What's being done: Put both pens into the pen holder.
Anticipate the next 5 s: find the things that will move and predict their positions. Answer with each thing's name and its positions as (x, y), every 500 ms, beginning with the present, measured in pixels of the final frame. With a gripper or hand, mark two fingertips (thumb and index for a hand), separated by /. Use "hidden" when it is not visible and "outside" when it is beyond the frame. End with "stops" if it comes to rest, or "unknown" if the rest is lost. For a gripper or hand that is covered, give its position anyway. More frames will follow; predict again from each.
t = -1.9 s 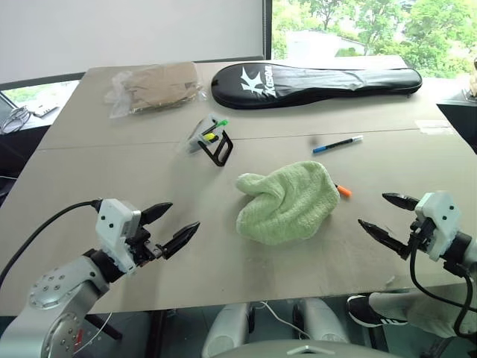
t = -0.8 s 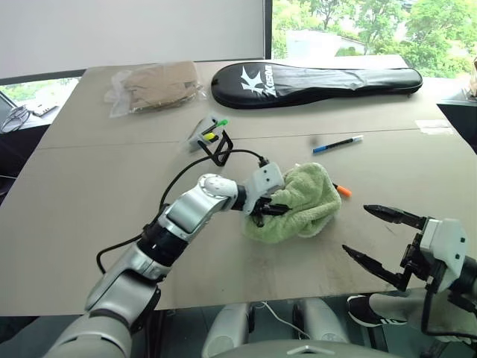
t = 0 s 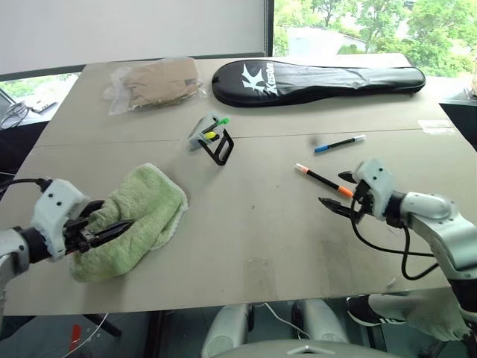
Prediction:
black pen with orange ends: (323, 181) (322, 181) (285, 178) (272, 176) hidden hidden hidden hidden hidden hidden (190, 134)
left gripper: (106, 201)/(135, 221) (231, 184)/(247, 214) (259, 179)/(274, 181) (263, 165)/(272, 166) (243, 102)/(249, 105) (220, 95)/(224, 99) (216, 110)/(223, 114) (214, 115)/(234, 128) (241, 140)/(262, 166) (232, 149)/(257, 173) (226, 155)/(254, 177)
right gripper: (338, 175)/(318, 198) (333, 185)/(324, 192) (300, 190)/(296, 195) (298, 186)/(290, 199) (311, 172)/(296, 197) (314, 159)/(296, 192) (316, 147)/(296, 184) (319, 139)/(299, 178) (332, 132)/(320, 159) (328, 130)/(324, 152) (323, 123)/(312, 136)

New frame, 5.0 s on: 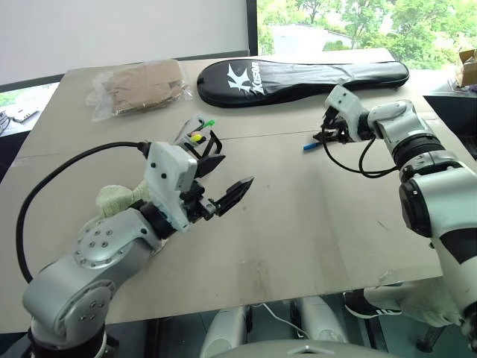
black pen with blue end: (328, 141) (328, 142) (330, 143) (328, 142) (327, 143) (328, 144) (327, 143) (324, 143) (323, 143) (315, 141) (311, 137)
left gripper: (226, 155)/(254, 177) (224, 161)/(252, 182) (228, 163)/(255, 185) (231, 164)/(257, 186) (232, 165)/(258, 188) (234, 167)/(260, 188) (232, 163)/(258, 183) (233, 162)/(258, 180) (231, 164)/(256, 182) (230, 165)/(255, 182) (231, 162)/(256, 175)
right gripper: (323, 123)/(312, 136) (323, 130)/(315, 140) (326, 135)/(320, 144) (329, 129)/(327, 141) (327, 128)/(325, 142) (323, 131)/(325, 145) (326, 132)/(331, 143) (324, 132)/(332, 142) (315, 135)/(328, 143) (311, 139)/(318, 144) (310, 141)/(314, 144)
human hand: outside outside (462, 139)/(456, 134) outside outside (464, 130)/(469, 120) outside outside outside outside outside

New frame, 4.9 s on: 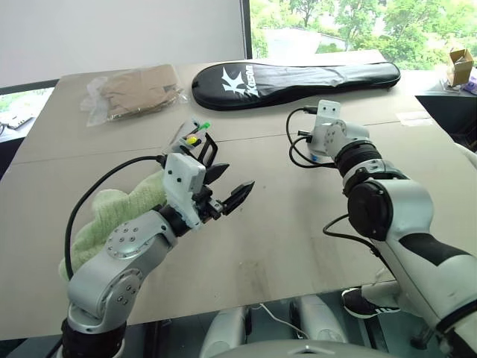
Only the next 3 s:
green towel: (124, 224) (124, 224) (129, 219) (132, 216) stops
black pen with blue end: (312, 139) (306, 131) (289, 148) (263, 135) (224, 108) (212, 115) hidden
left gripper: (230, 164)/(255, 181) (238, 152)/(259, 151) (253, 143)/(265, 143) (249, 116)/(256, 118) (223, 93)/(229, 97) (217, 103)/(223, 107) (210, 108)/(235, 118)
right gripper: (310, 142)/(316, 145) (309, 136)/(305, 139) (295, 152)/(290, 158) (292, 148)/(282, 171) (301, 122)/(285, 164) (302, 121)/(285, 163) (307, 125)/(290, 167)

